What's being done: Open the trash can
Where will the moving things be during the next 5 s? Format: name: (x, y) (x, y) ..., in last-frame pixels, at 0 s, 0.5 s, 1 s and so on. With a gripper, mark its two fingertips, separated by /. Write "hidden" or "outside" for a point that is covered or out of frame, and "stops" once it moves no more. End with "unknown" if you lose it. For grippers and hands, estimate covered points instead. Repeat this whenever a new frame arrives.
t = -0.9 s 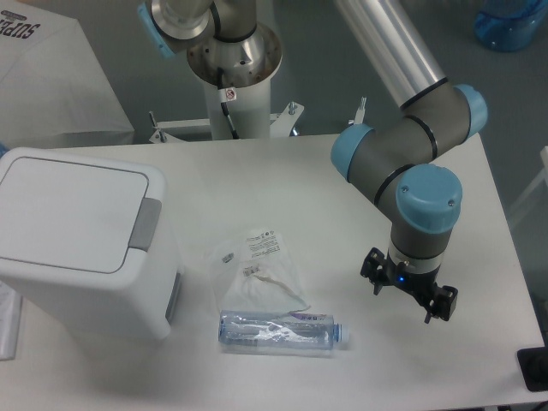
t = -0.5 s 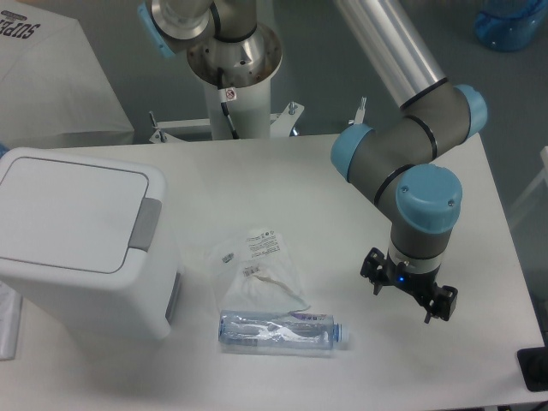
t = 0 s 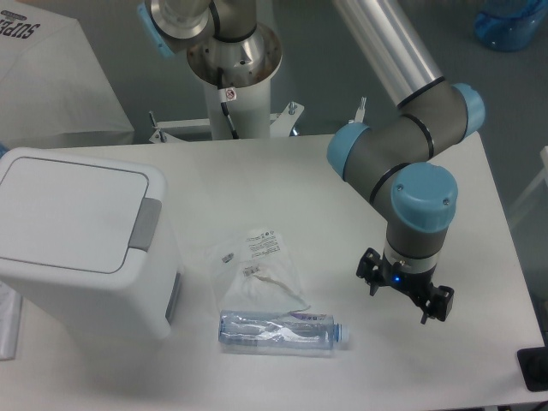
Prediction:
white trash can lid: (70, 214) (70, 214) (70, 214) (70, 214) (70, 214) (70, 214) (70, 214) (27, 177) (9, 179) (9, 184) (9, 184)
gripper: (435, 323)/(385, 298) (412, 331)/(361, 309) (389, 332)/(333, 318) (332, 317)/(272, 302) (260, 280)/(197, 262) (223, 259)/(163, 238) (214, 257)/(155, 236) (214, 258)/(155, 237) (213, 255)/(153, 234) (300, 279)/(240, 261) (398, 303)/(343, 282)

